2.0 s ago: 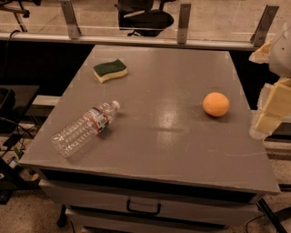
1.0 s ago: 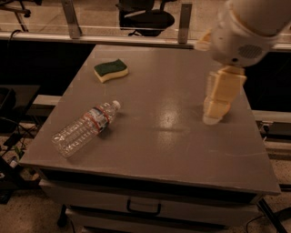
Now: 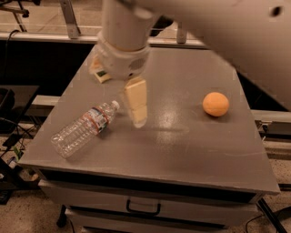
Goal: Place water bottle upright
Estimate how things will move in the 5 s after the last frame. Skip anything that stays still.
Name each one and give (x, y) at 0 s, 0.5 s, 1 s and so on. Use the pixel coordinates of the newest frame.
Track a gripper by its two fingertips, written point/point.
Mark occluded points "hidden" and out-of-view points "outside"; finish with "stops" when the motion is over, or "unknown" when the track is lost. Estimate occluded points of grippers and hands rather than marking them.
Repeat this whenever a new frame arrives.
clear plastic water bottle: (85, 129) (85, 129) (85, 129) (85, 129) (86, 127) (87, 104) (87, 76) (87, 67) (95, 63) (106, 61) (118, 59)
robot gripper with yellow fingers: (140, 125)/(92, 71) (129, 130)/(76, 89) (120, 136)/(64, 105) (112, 135)/(66, 111) (102, 130)/(81, 116) (101, 106)/(82, 93) (104, 81)/(84, 67) (103, 71)/(82, 58) (110, 65)/(88, 54) (120, 60)/(97, 53) (130, 56)/(106, 52)

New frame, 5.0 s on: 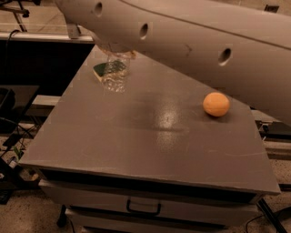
clear plastic water bottle: (118, 59) (127, 53) (125, 48) (119, 44) (119, 44) (122, 44) (134, 46) (128, 49) (108, 56) (97, 64) (93, 76)
robot gripper with yellow fingers: (130, 56)/(106, 52) (139, 47)/(115, 46) (136, 41)/(113, 42) (129, 38)/(107, 41) (127, 37)/(106, 41) (130, 38)/(110, 42) (138, 42)/(123, 45) (138, 43)/(117, 51) (119, 48)/(98, 60) (108, 55)/(86, 68) (103, 66)/(81, 79)

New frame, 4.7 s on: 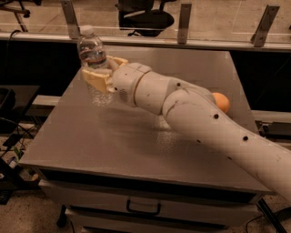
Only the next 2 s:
clear plastic water bottle: (95, 68) (92, 81) (93, 87) (95, 89) (96, 90)
robot gripper with yellow fingers: (105, 59)/(83, 72) (101, 70)/(79, 83) (102, 76)/(80, 89) (105, 78)/(82, 91) (108, 78)/(80, 91)

